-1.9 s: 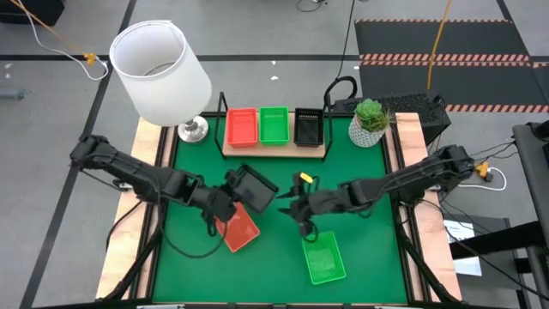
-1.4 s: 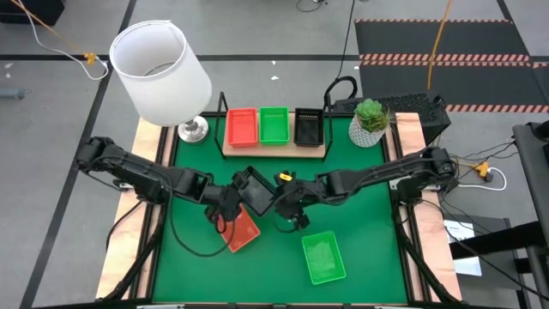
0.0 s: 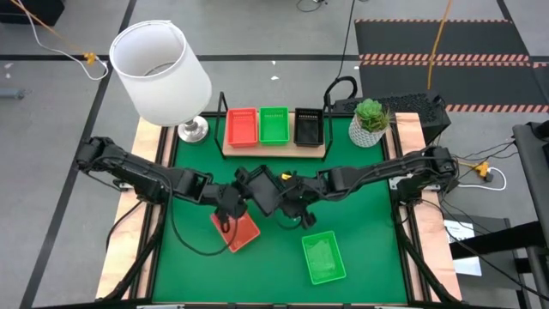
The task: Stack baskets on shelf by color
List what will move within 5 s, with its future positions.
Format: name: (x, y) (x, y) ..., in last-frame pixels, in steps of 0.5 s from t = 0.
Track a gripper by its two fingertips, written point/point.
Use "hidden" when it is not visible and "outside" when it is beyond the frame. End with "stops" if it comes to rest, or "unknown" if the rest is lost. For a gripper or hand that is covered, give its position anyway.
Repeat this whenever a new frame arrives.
black basket: (264, 190) (280, 163) (302, 129) (310, 112) (309, 115) (309, 119) stops
robot's left gripper: (254, 194)/(253, 195) (249, 168)/(251, 182) (248, 177)/(251, 186) (251, 179)/(253, 188) stops
robot's right gripper: (278, 205)/(278, 204) (290, 184)/(290, 184) (306, 151)/(306, 150) (311, 132)/(312, 131) (310, 134)/(310, 133) stops

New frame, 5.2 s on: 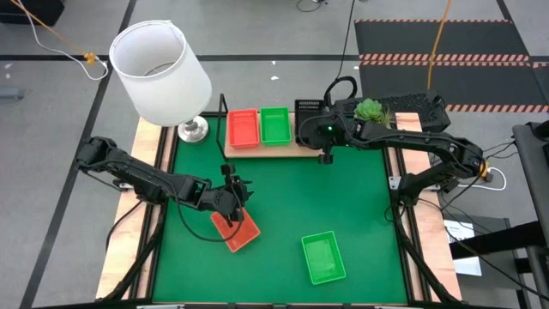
robot's left gripper: (253, 182)/(254, 191) (253, 182)/(254, 191) (253, 182)/(254, 191) (253, 182)/(254, 191) (253, 182)/(254, 191) (253, 182)/(254, 191) (253, 180)/(255, 189) (253, 180)/(254, 189) (253, 180)/(255, 189) (265, 189)/(266, 198) (303, 227)/(302, 237)
robot's right gripper: (311, 136)/(311, 134) (312, 137)/(312, 136) (312, 138)/(312, 135) (308, 137)/(309, 129) (308, 140)/(310, 132) (307, 150)/(308, 146) (312, 145)/(312, 145) (312, 146)/(312, 146) (315, 142)/(315, 142) (310, 156)/(310, 156) (324, 162)/(324, 162)

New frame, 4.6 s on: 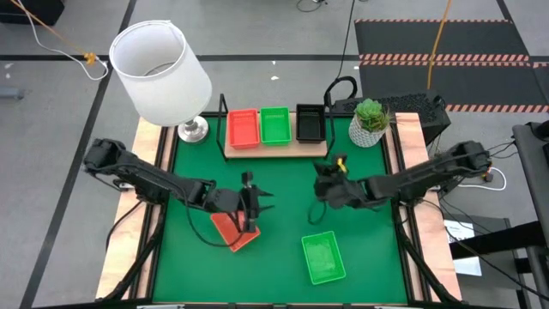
green basket: (323, 257) (323, 257) (323, 257) (323, 256) (322, 252) (321, 239) (307, 200) (289, 162) (276, 126) (273, 108) (277, 113)
robot's left gripper: (273, 196)/(274, 206) (311, 236)/(309, 249) (323, 274)/(319, 291) (322, 280)/(320, 294) (320, 269)/(318, 280) (309, 258)/(309, 259) (295, 218)/(295, 219) (278, 183)/(278, 184) (269, 150)/(269, 151) (264, 129)/(264, 130) (269, 134)/(269, 134)
robot's right gripper: (313, 163)/(313, 163) (329, 161)/(329, 161) (333, 172)/(333, 172) (334, 182)/(334, 182) (334, 180)/(334, 180) (335, 180)/(335, 180) (336, 182)/(336, 182) (337, 186)/(337, 186) stops

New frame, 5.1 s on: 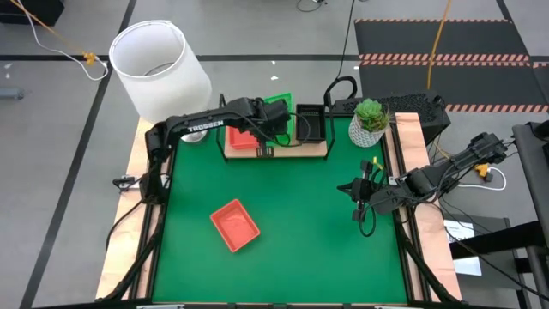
green basket: (278, 114) (276, 117) (276, 120) (275, 122) stops
robot's left gripper: (269, 134)/(269, 135) (265, 135)/(265, 136) (265, 136)/(265, 138) (265, 133)/(265, 138) (269, 135)/(269, 140) (274, 143)/(274, 148) (266, 156)/(266, 160) (264, 144)/(265, 149) (244, 135)/(245, 140) (235, 139)/(237, 144) (237, 141)/(238, 146)
robot's right gripper: (337, 188)/(337, 188) (337, 188)/(337, 188) (337, 188)/(337, 188) (337, 188)/(337, 188) (338, 188)/(338, 188) (339, 189)/(339, 189) (339, 193)/(339, 193) (317, 185)/(317, 185) (278, 145)/(278, 145) (270, 124)/(270, 124) (279, 124)/(279, 124)

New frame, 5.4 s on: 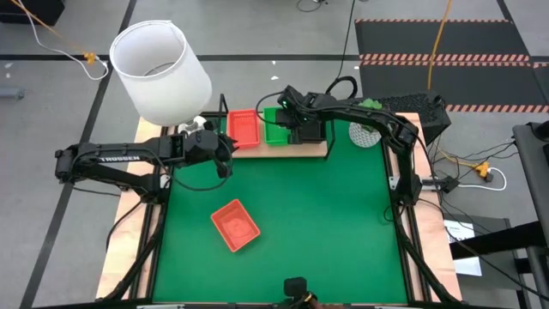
robot's left gripper: (238, 142)/(239, 147) (238, 142)/(240, 147) (239, 144)/(240, 149) (240, 145)/(242, 150) (240, 145)/(241, 150) (243, 143)/(244, 148) (249, 161)/(250, 166) (261, 206)/(261, 211) (252, 233)/(253, 243) (239, 238)/(240, 249) (238, 239)/(238, 242)
robot's right gripper: (285, 124)/(285, 124) (284, 125)/(284, 125) (292, 140)/(292, 140) (293, 142)/(293, 142) (292, 142)/(292, 142) (281, 126)/(281, 126) (290, 153)/(290, 153) (306, 171)/(306, 171) (312, 175)/(312, 175) (305, 181)/(305, 181) (286, 190)/(286, 190)

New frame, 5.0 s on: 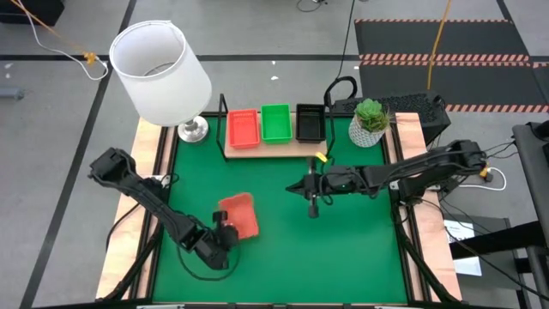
red basket: (238, 217) (241, 187) (243, 156) (245, 131) (244, 127) (243, 124) stops
robot's left gripper: (238, 239)/(238, 242) (240, 210)/(240, 211) (244, 176)/(244, 177) (239, 149)/(239, 149) (235, 139)/(235, 140) (237, 142)/(237, 142) (234, 136)/(234, 138) (233, 129)/(233, 135) (239, 129)/(241, 139) (248, 165)/(248, 167) (253, 192)/(253, 193)
robot's right gripper: (286, 190)/(286, 190) (262, 202)/(262, 201) (258, 193)/(259, 183) (290, 174)/(293, 165) (304, 167)/(307, 159) (304, 168)/(307, 160) (304, 168)/(307, 160) (304, 168)/(307, 160) (304, 168)/(307, 160) (302, 175)/(304, 170) (306, 178)/(306, 178)

